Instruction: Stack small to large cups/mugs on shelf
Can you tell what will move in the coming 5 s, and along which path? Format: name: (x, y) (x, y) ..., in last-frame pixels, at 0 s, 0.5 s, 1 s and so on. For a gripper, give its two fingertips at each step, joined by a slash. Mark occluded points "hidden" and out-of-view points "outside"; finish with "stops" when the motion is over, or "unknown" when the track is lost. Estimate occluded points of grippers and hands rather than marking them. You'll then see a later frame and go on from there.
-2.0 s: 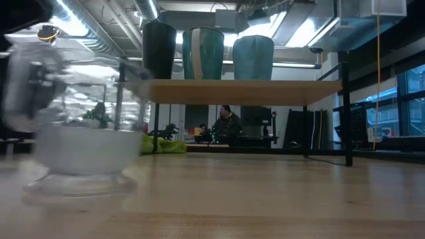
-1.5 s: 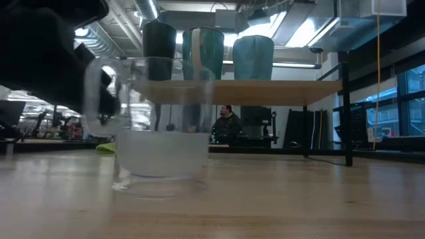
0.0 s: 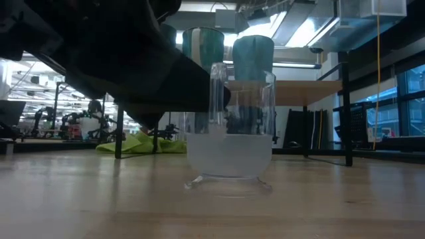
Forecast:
robot's left gripper: (219, 103)/(219, 103) (198, 117)/(197, 113) (196, 113)/(192, 105) (196, 106)/(191, 94) (117, 79)/(103, 71) (35, 54)/(17, 46) outside outside outside outside outside
robot's right gripper: outside outside outside outside outside outside/(309, 3) (244, 20)/(269, 37) (253, 52)/(277, 63) (228, 55)/(252, 67) (243, 67)/(254, 77) (230, 65)/(240, 76)

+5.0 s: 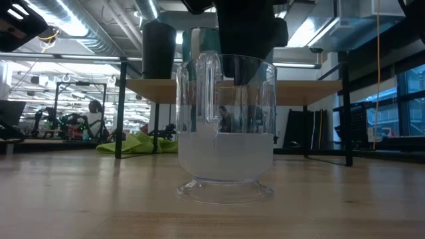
clear footed mug: (226, 129) (226, 129) (227, 129) (231, 129) (244, 110) (262, 30) (276, 19) (291, 8) (302, 0) hidden (308, 4)
robot's right gripper: (230, 65)/(240, 76) (224, 77)/(234, 88) (225, 86)/(235, 95) (240, 94)/(241, 94) (247, 89)/(248, 89) (292, 6)/(292, 6) outside outside outside outside outside

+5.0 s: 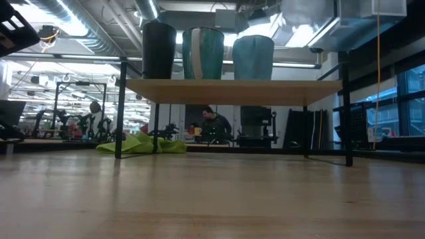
clear footed mug: (306, 3) (328, 19) (324, 34) (316, 38) (305, 31) (302, 43) (302, 51) (307, 56) (308, 56) (307, 58) (304, 60)
robot's left gripper: outside outside (4, 71)/outside (33, 76)/(26, 66) (38, 77)/(31, 67) (33, 75)/(26, 64) (38, 74)/(32, 64) stops
robot's right gripper: outside (333, 13)/(333, 13) (323, 29)/(322, 30) (317, 39)/(317, 40) (308, 21)/(308, 21) (298, 36)/(298, 36) (299, 43)/(299, 43) (305, 50)/(304, 50) (305, 50)/(304, 50) (304, 50)/(304, 50) (301, 52)/(301, 52)

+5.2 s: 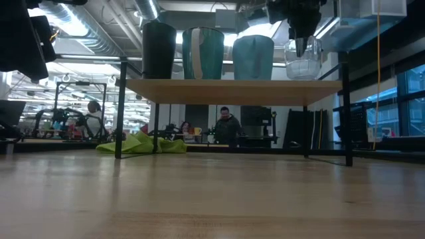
robot's left gripper: (37, 76)/(31, 66) (37, 76)/(31, 66) (37, 76)/(31, 66) (37, 76)/(31, 66) (37, 76)/(31, 66) (35, 76)/(29, 66) outside outside outside outside outside
robot's right gripper: (300, 53)/(300, 53) (298, 52)/(298, 53) (298, 52)/(298, 53) (298, 52)/(298, 53) (299, 45)/(299, 48) outside outside outside outside outside outside

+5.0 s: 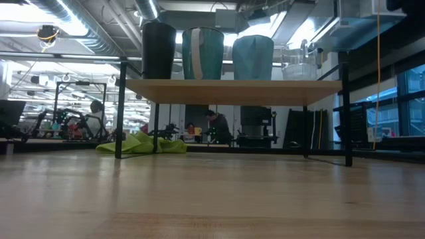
robot's left gripper: outside outside outside outside outside (38, 63)/(25, 59) (42, 65)/(30, 60) stops
robot's right gripper: outside outside outside outside outside outside/(418, 33) outside/(418, 41) stops

